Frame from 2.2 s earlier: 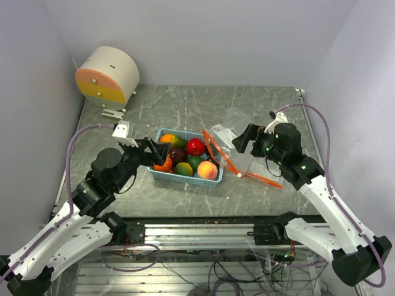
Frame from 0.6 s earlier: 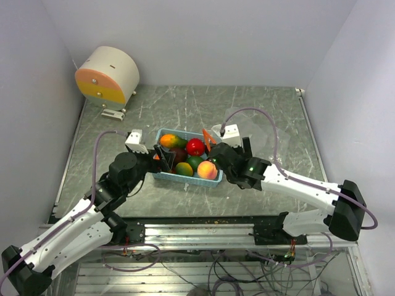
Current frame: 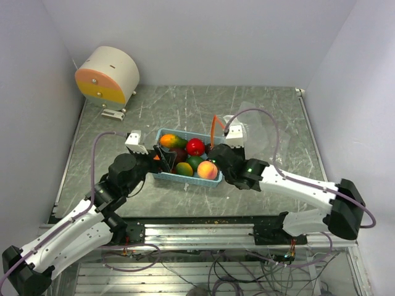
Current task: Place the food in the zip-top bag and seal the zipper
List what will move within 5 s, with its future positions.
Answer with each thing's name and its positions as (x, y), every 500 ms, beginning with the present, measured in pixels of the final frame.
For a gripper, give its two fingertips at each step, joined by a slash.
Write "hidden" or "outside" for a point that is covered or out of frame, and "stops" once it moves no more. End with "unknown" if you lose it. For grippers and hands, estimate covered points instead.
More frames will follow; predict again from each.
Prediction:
clear zip-top bag with orange zipper: (238, 135) (225, 130) (212, 125) (207, 120) (198, 114) (131, 126) (125, 136) (132, 140) (130, 140) (138, 137) (155, 134)
peach: (207, 170) (207, 170) (207, 170) (207, 170) (207, 170) (207, 170) (207, 170) (208, 171) (210, 172) (204, 168) (190, 161)
robot's left gripper: (157, 151)/(175, 153) (179, 141)/(194, 143) (188, 139)/(200, 140) (199, 140)/(201, 140) (184, 124)/(184, 124) (127, 135)/(127, 135) (125, 148)/(125, 148) (128, 150)/(128, 150) (125, 149)/(125, 149) (131, 145)/(131, 145) (152, 138)/(152, 138)
robot's right gripper: (234, 151)/(235, 150) (223, 142)/(224, 142) (219, 142)/(220, 141) (218, 141)/(219, 141) (207, 145)/(224, 139) (198, 157)/(217, 143) (201, 170)/(221, 161) (198, 174)/(218, 166) (201, 173)/(214, 168) (198, 160)/(213, 153) (185, 170)/(193, 155)

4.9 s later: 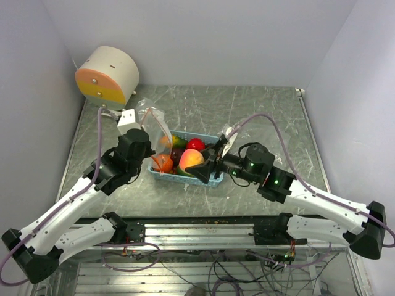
clear zip-top bag with orange zipper: (152, 133) (168, 135) (167, 137) (165, 141) (158, 143) (151, 145) (132, 149) (123, 151) (118, 152) (118, 153) (126, 157)
peach: (191, 160) (185, 164) (180, 152) (176, 138) hidden hidden hidden hidden hidden hidden hidden
small orange pumpkin: (162, 163) (162, 163) (162, 163) (162, 163) (162, 163) (162, 163) (162, 163) (162, 164) (162, 164) (163, 162) (170, 151)
robot's left gripper: (147, 140)/(147, 140) (167, 139)/(167, 139) (166, 138)/(166, 138) (165, 142)/(165, 142) (165, 143)/(165, 143) (154, 144)/(154, 144) (123, 149)/(123, 149) (116, 152)/(116, 152) (114, 153)/(114, 153) (114, 154)/(114, 154) (124, 157)/(124, 157)
robot's right gripper: (187, 167)/(196, 153) (182, 172)/(187, 156) (175, 159)/(185, 147) (170, 143)/(183, 134) (165, 142)/(184, 128) (178, 143)/(196, 128) (175, 149)/(195, 141) (158, 161)/(174, 149) (155, 168)/(169, 157) (159, 164)/(169, 156) (166, 154)/(176, 144)

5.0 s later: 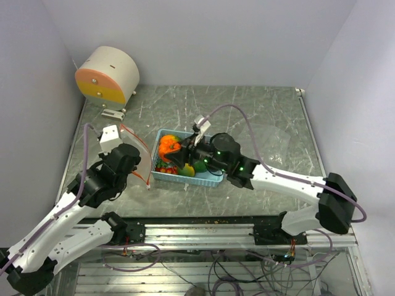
clear zip-top bag with orange zipper: (126, 157) (131, 158) (135, 160) (138, 162) (140, 163) (140, 163) (140, 163) (140, 163) (139, 163) stops
small orange pumpkin: (170, 150) (159, 163) (154, 160) (150, 157) (139, 173) (138, 174) (139, 174) (139, 174) (139, 174) (139, 176) (139, 179)
bright red apple: hidden (198, 147) (197, 147) hidden hidden hidden (197, 147) (194, 145) (183, 142) (164, 150) (149, 152)
robot's left gripper: (124, 157)/(124, 157) (130, 157)/(130, 157) (134, 157)/(134, 157) stops
robot's right gripper: (166, 154)/(176, 143) (158, 171)/(161, 157) (151, 160)/(159, 149) (148, 157)/(162, 142) (168, 143)/(188, 134) (190, 142)/(211, 142) (186, 146)/(206, 145) (189, 146)/(206, 146) (177, 148)/(190, 140) (157, 170)/(163, 156) (143, 159)/(158, 144)

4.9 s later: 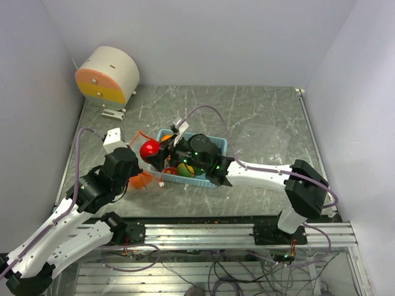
clear zip-top bag with orange zipper: (138, 165) (133, 165) (127, 165) (125, 165) (125, 165) (125, 164) (126, 164) (132, 165) (138, 163) stops
small orange pumpkin: (140, 179) (133, 179) (127, 178) (124, 178) (123, 178) (123, 177) (124, 177) (129, 177) (135, 175) stops
bright red apple: (151, 151) (144, 156) (138, 162) (135, 164) (135, 164) (135, 164) (135, 164) (142, 166) (149, 164) stops
green and orange mango: (173, 142) (173, 142) (173, 142) hidden hidden hidden (179, 138) (168, 154) (161, 203) (147, 215) (144, 216)
dark red apple: hidden hidden hidden (177, 157) (177, 158) (180, 164) (183, 165) (183, 165) (183, 165) (183, 165) hidden
yellow-green citrus: (185, 170) (185, 170) (185, 170) (185, 170) (187, 171) (194, 173) stops
green lime: (197, 165) (197, 165) (197, 165) hidden hidden hidden (205, 165) (205, 164) hidden (205, 164) hidden
dark plum: hidden hidden hidden (213, 168) (213, 168) (213, 170) (212, 178) (212, 178) (212, 178) (212, 178) hidden
robot's left gripper: (136, 159)/(136, 159) (134, 158)/(134, 158) (122, 158)/(122, 158) (115, 160)/(115, 160) (114, 160)/(114, 160) (114, 160)/(114, 160) (115, 160)/(115, 160) (123, 160)/(123, 160) (128, 156)/(128, 156) (133, 157)/(133, 157) (134, 156)/(134, 156)
robot's right gripper: (145, 158)/(158, 145) (156, 162)/(173, 146) (166, 146)/(187, 136) (158, 144)/(177, 135) (162, 146)/(178, 137) (172, 144)/(182, 139) (171, 137)/(183, 131) (165, 149)/(170, 139) (152, 156)/(153, 151) (161, 146)/(174, 137) (165, 164)/(177, 155)

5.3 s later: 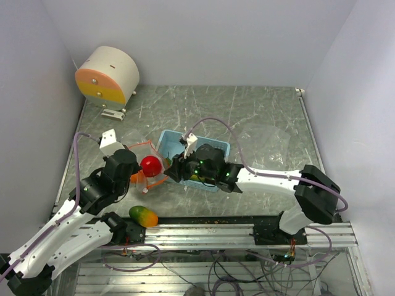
clear zip-top bag with orange zipper: (141, 165) (137, 145) (133, 152) (130, 157) (130, 157) (129, 156) (129, 156) (130, 158) (132, 162) (134, 164) (136, 166)
small orange pumpkin: (137, 175) (144, 155) (139, 165) (135, 171) (135, 171) (135, 171) (134, 171) (134, 173) (134, 176) (134, 178) (135, 179)
bright red apple: (151, 166) (137, 144) hidden hidden hidden hidden hidden hidden (123, 158) stops
green and orange mango: (143, 216) (143, 216) (143, 216) (143, 216) (143, 216) (143, 216) (144, 214) (153, 185) (151, 163) (143, 161) (140, 163)
robot's left gripper: (134, 156)/(134, 156) (128, 158)/(128, 158) (123, 152)/(123, 152) (120, 154)/(120, 154) (119, 154)/(119, 154) (118, 154)/(118, 154) (118, 154)/(118, 154) (119, 155)/(119, 155) (126, 158)/(126, 158) stops
robot's right gripper: (164, 172)/(171, 166) (152, 131)/(153, 130) (160, 158)/(172, 148) (155, 204)/(164, 186) (143, 219)/(153, 199) (139, 223)/(150, 203) (142, 219)/(149, 208) (151, 200)/(159, 187) (153, 167)/(163, 156) (132, 164)/(148, 147) (158, 161)/(177, 145)

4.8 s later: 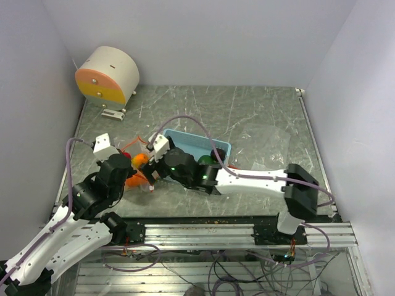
cherry tomato bunch with leaves: hidden (170, 166) (170, 166) (170, 168) (168, 169) (173, 163) (175, 156) (161, 161) (147, 164) (146, 166) (151, 167)
dark red apple: hidden (184, 163) (184, 163) hidden hidden hidden hidden hidden (190, 152) hidden hidden
robot's right gripper: (141, 168)/(159, 150) (174, 146)/(192, 138) (166, 161)/(176, 155) (164, 168)/(173, 162) (166, 174)/(176, 167) (175, 169)/(179, 167) (176, 158)/(178, 154) (153, 168)/(155, 164) (144, 164)/(147, 160) (145, 173)/(158, 155) (161, 163)/(173, 150)

